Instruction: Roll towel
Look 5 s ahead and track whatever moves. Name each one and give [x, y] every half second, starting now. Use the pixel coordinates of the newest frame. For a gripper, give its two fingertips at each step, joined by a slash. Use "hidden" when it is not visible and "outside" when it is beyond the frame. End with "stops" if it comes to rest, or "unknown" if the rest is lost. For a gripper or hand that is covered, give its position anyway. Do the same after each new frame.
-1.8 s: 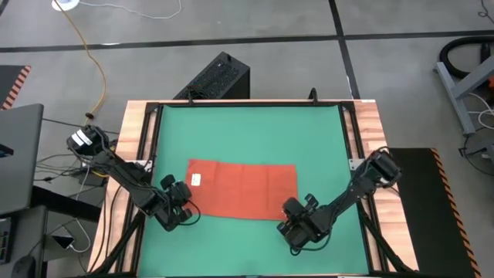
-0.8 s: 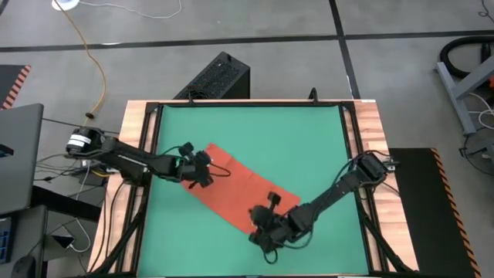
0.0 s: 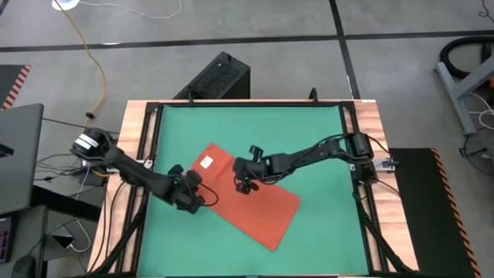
orange towel with white label: [240, 196] [244, 189] [242, 178] [242, 178] [236, 179] [230, 181] [229, 183] [229, 184] stops
robot's left gripper: [198, 183]/[198, 183] [201, 165]/[201, 165] [217, 128]/[217, 128] [219, 175]/[219, 175] [213, 201]/[213, 201] [208, 216]/[208, 216] [204, 229]/[204, 229] [208, 240]/[208, 240] [202, 236]/[202, 236] [200, 234]/[200, 234] [197, 231]/[197, 231]
robot's right gripper: [238, 167]/[238, 167] [241, 173]/[242, 173] [245, 176]/[245, 175] [275, 204]/[275, 204] [266, 221]/[267, 221] [249, 236]/[249, 235] [252, 230]/[252, 230] [249, 223]/[249, 223] [250, 230]/[250, 229] [253, 238]/[253, 238] [244, 233]/[244, 233]

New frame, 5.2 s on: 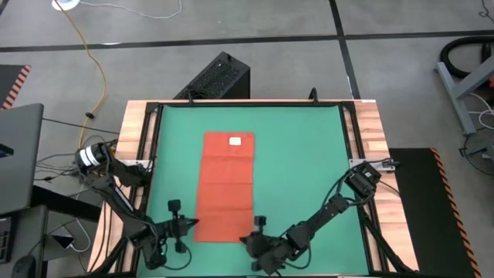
robot's left gripper: [200, 222]/[200, 222] [203, 216]/[203, 216] [203, 216]/[203, 216] [204, 215]/[204, 215] [206, 220]/[206, 220] [205, 226]/[205, 226] [203, 225]/[203, 225] [202, 226]/[202, 226] [200, 227]/[200, 227] [198, 234]/[198, 234] [196, 234]/[196, 234]
robot's right gripper: [240, 240]/[240, 238] [240, 253]/[239, 242] [244, 245]/[244, 232] [250, 233]/[250, 225] [245, 234]/[245, 233] [242, 235]/[242, 234] [241, 228]/[241, 227] [243, 216]/[243, 216] [247, 214]/[247, 213] stops

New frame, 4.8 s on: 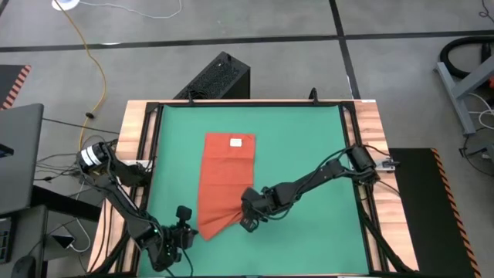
robot's left gripper: [199, 233]/[199, 233] [202, 237]/[202, 237] [208, 238]/[208, 238] [206, 227]/[206, 227] [204, 219]/[204, 219] [205, 221]/[205, 221] [206, 216]/[206, 216] [205, 215]/[205, 215] [205, 216]/[205, 216] [205, 216]/[205, 216] [208, 223]/[208, 223]
robot's right gripper: [247, 213]/[247, 212] [246, 211]/[246, 210] [245, 210]/[245, 210] [246, 211]/[246, 211] [247, 214]/[247, 214] [248, 216]/[249, 216] [247, 216]/[249, 213] [247, 216]/[252, 209] [242, 222]/[244, 215] [245, 212]/[247, 207] [246, 215]/[247, 211]

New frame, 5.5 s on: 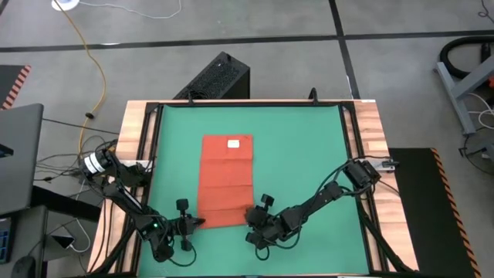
orange towel with white label: [226, 181] [228, 191] [228, 191] [228, 190] [231, 189] [234, 187] [235, 186] [235, 185] [235, 185] [236, 187] [237, 188]
robot's left gripper: [206, 221]/[206, 221] [208, 218]/[208, 218] [206, 228]/[206, 228] [209, 233]/[209, 233] [211, 230]/[211, 230] [217, 226]/[217, 226] [216, 225]/[216, 225] [216, 225]/[216, 225] [216, 226]/[216, 226] [216, 232]/[216, 232] [215, 237]/[215, 237]
robot's right gripper: [246, 219]/[248, 214] [246, 231]/[248, 225] [244, 228]/[245, 223] [241, 245]/[241, 239] [259, 225]/[260, 212] [260, 232]/[260, 219] [257, 235]/[257, 221] [262, 225]/[263, 213] [263, 221]/[263, 220] [262, 231]/[262, 230] [259, 223]/[259, 222]

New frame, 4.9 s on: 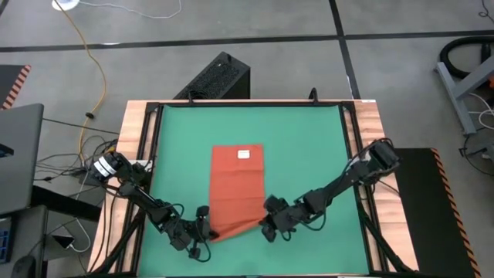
orange towel with white label: [237, 189] [236, 185] [235, 184] [233, 182] stops
robot's left gripper: [216, 236]/[216, 236] [211, 238]/[211, 238] [211, 238]/[211, 238] [215, 241]/[215, 241] [218, 233]/[218, 233] [216, 221]/[216, 221] [214, 216]/[214, 216] [218, 226]/[218, 226] [218, 219]/[218, 219] [215, 215]/[215, 215] [215, 215]/[215, 215]
robot's right gripper: [259, 224]/[259, 224] [260, 216]/[260, 216] [258, 213]/[258, 213] [257, 211]/[257, 211] stops

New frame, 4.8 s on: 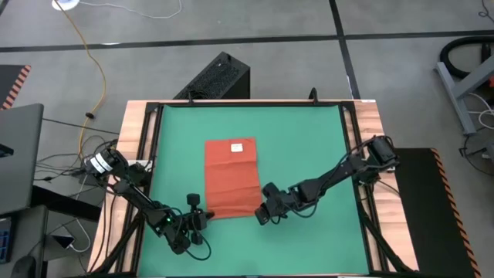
orange towel with white label: [232, 178] [232, 178] [232, 178] [231, 179] [231, 179] [231, 179] [231, 179] [231, 179] [235, 182] [241, 187] [242, 189]
robot's right gripper: [256, 213]/[259, 211] [261, 206]/[265, 202] [252, 213]/[254, 208] [253, 212]/[254, 208] [253, 213]/[255, 209] [251, 211]/[253, 206] [244, 168]/[245, 166] [246, 152]/[247, 152] [257, 162]/[257, 161] [264, 173]/[264, 173] [266, 174]/[269, 170]

